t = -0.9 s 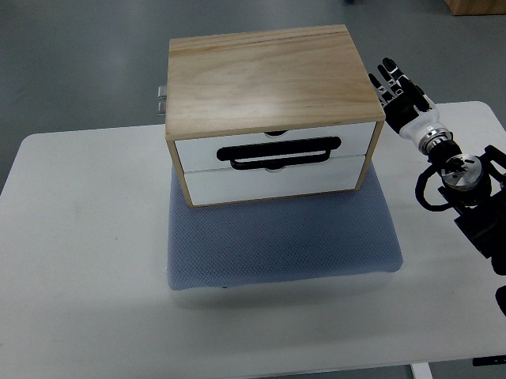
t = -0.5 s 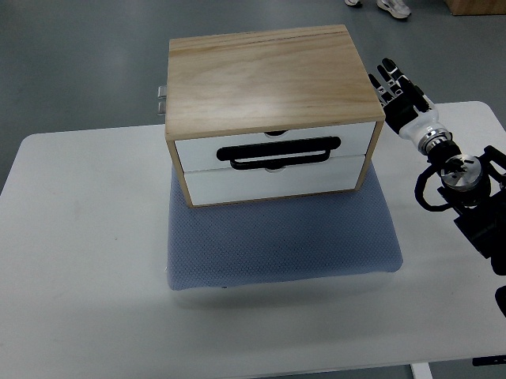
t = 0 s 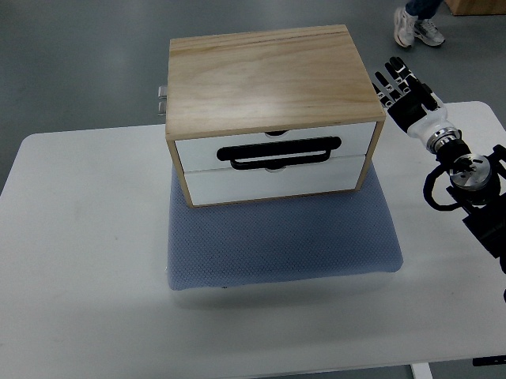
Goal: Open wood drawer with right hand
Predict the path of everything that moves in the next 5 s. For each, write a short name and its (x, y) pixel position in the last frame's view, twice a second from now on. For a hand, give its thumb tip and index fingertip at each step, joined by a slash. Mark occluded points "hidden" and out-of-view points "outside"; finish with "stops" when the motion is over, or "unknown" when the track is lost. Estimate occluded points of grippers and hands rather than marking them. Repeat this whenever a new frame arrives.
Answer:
white-front wooden drawer with black handle: (276, 147) (276, 147) (276, 147) (276, 147) (276, 147) (276, 147) (276, 147) (276, 147) (276, 148) (274, 150) (275, 158)
black and white robot hand: (411, 80)/(395, 58) (452, 74)/(439, 50) (490, 69)/(474, 38) (478, 35)/(460, 7) (399, 112)/(365, 75) (320, 190)/(270, 144) (320, 191)/(273, 147) (321, 191)/(277, 150) (323, 195)/(282, 156) (323, 202)/(286, 164) (326, 221)/(285, 180)

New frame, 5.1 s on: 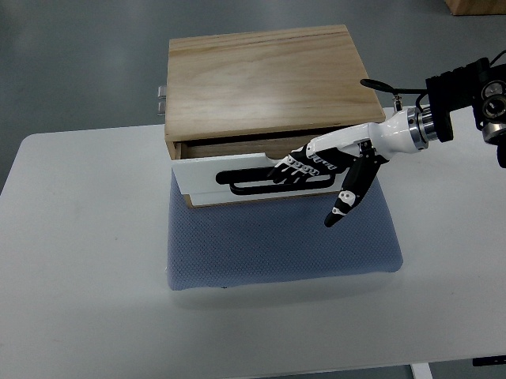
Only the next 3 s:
black and white robot hand: (327, 225)/(285, 184) (333, 242)/(285, 201) (340, 245)/(289, 204) (352, 129)/(316, 94) outside (423, 55)/(417, 18) (411, 82)/(405, 50)

